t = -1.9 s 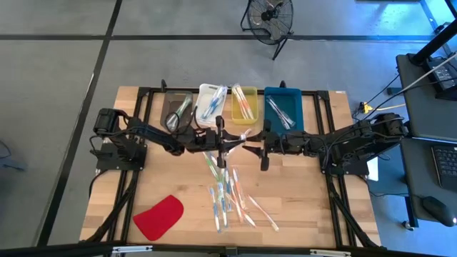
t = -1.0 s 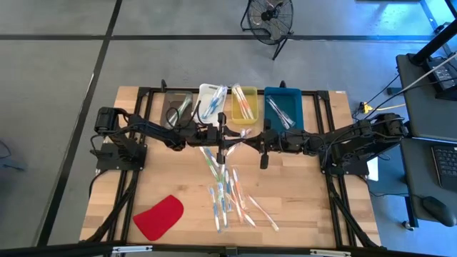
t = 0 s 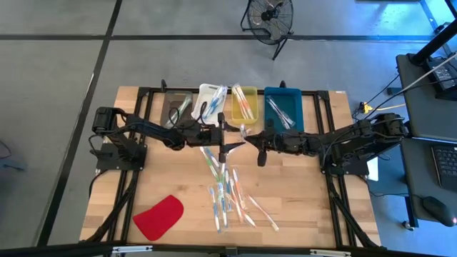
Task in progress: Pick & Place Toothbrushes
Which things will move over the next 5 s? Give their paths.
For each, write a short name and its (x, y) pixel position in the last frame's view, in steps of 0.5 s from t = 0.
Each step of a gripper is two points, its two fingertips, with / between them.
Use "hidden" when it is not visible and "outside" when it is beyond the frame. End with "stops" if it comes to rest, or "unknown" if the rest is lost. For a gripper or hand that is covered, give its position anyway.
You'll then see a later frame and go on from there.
purple toothbrush: (243, 133) (248, 126) (263, 111) (268, 107) (272, 103) (277, 99) (277, 102) (278, 106) (277, 109) stops
robot's left gripper: (245, 131)/(245, 142) (237, 120)/(240, 134) (226, 128)/(229, 141) (221, 135)/(224, 147) (212, 135)/(215, 147) (208, 136)/(211, 148) (207, 137)/(210, 148) (207, 137)/(210, 148) (204, 138)/(207, 149) (193, 143)/(196, 154) (201, 148)/(200, 160)
robot's right gripper: (244, 138)/(244, 138) (249, 133)/(249, 133) (262, 119)/(262, 119) (271, 109)/(271, 109) (281, 107)/(281, 107) (283, 107)/(283, 107) (283, 113)/(283, 113) (286, 116)/(286, 116) (287, 121)/(287, 121) (285, 122)/(287, 121) (282, 122)/(286, 119)

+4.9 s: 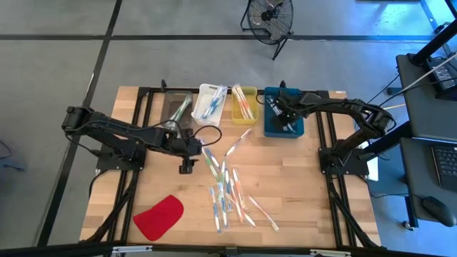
green toothbrush: (211, 165) (211, 165) (211, 165) (209, 166) (208, 167) (207, 168) (204, 169) (206, 169) (208, 158) (208, 146) (201, 128)
robot's left gripper: (198, 148)/(198, 160) (207, 156)/(203, 167) (208, 156)/(204, 166) (206, 158)/(202, 166) (200, 163)/(197, 167) (198, 167)/(197, 168) (196, 168)/(196, 169) (201, 168)/(200, 169) (211, 169)/(211, 170) (208, 152)/(208, 153) (197, 126)/(197, 127)
robot's right gripper: (282, 122)/(286, 119) (282, 120)/(287, 116) (280, 121)/(284, 119) (278, 125)/(282, 122) (275, 132)/(278, 129) (273, 136)/(277, 132) (267, 145)/(269, 141) (261, 153)/(262, 151) (260, 157)/(260, 156) stops

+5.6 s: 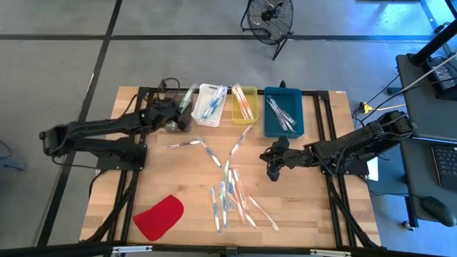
green toothbrush: (186, 101) (181, 101) (180, 105) (180, 108) stops
robot's left gripper: (182, 107)/(182, 108) (177, 110)/(178, 110) (174, 112)/(175, 112) (175, 116)/(175, 117) (174, 117)/(175, 117) (175, 115)/(176, 116) (175, 116)/(176, 116) (174, 115)/(179, 118) (176, 111)/(183, 115) (179, 114)/(185, 119) (187, 133)/(190, 140)

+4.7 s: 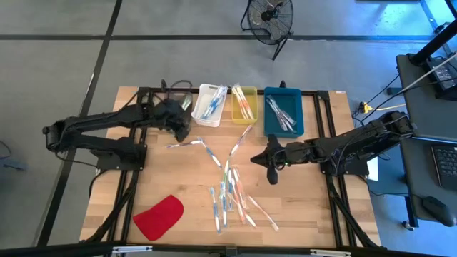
orange toothbrush: (264, 213) (264, 213) (264, 213) (264, 213) (264, 213) (264, 213) (264, 213) (265, 209) (267, 205) (265, 192) (260, 173)
robot's left gripper: (183, 121)/(188, 127) (186, 143)/(189, 150) (188, 151)/(191, 158) stops
robot's right gripper: (251, 161)/(251, 160) (259, 167)/(259, 166) (263, 186)/(263, 185) (270, 205)/(270, 204) (268, 216)/(268, 215) (266, 218)/(268, 212) (265, 219)/(268, 210) (267, 208)/(269, 205) (269, 204)/(270, 202) (271, 202)/(272, 200) (264, 185)/(265, 184)

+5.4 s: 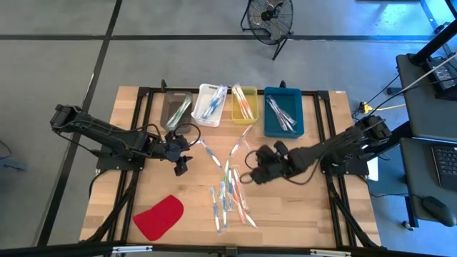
orange toothbrush: (256, 158) (246, 133) (244, 109) (243, 90) (244, 96) (245, 100) stops
robot's left gripper: (190, 150)/(192, 158) (190, 151)/(192, 159) (190, 151)/(192, 158) (190, 151)/(192, 158) (190, 151)/(192, 158) (196, 150)/(196, 159) (208, 152)/(207, 160) (211, 150)/(209, 157) (210, 149)/(208, 156) (209, 153)/(208, 155) (209, 155)/(209, 156)
robot's right gripper: (257, 160)/(258, 159) (247, 139)/(248, 138) (242, 115)/(243, 115) (242, 95)/(243, 95) (244, 97)/(245, 96) (246, 104)/(246, 103) (248, 106)/(248, 105) (248, 107)/(249, 106) (246, 108)/(251, 105) (247, 108)/(250, 106) (250, 110)/(250, 110)

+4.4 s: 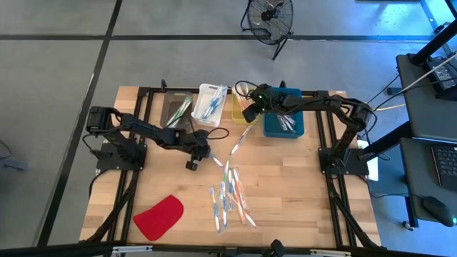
blue toothbrush: (209, 154) (209, 156) (210, 154) (211, 150) (211, 131) (208, 109) (208, 97) (211, 96) (213, 99) stops
robot's left gripper: (209, 152)/(208, 156) (209, 155)/(209, 156) (209, 155)/(208, 156) (211, 151)/(211, 152) (212, 132)/(212, 133) (209, 105)/(210, 106) (209, 95)/(210, 95) (212, 97)/(213, 97) (211, 99)/(212, 100) (209, 99)/(213, 101) (209, 96)/(215, 99)
robot's right gripper: (247, 108)/(251, 106) (249, 109)/(250, 108) (253, 120)/(254, 119) (258, 134)/(258, 134) (266, 141)/(266, 141) (263, 142)/(264, 141) (262, 142)/(263, 141) (263, 142)/(263, 141) (263, 141)/(263, 141) (261, 141)/(261, 140) (254, 149)/(254, 149)

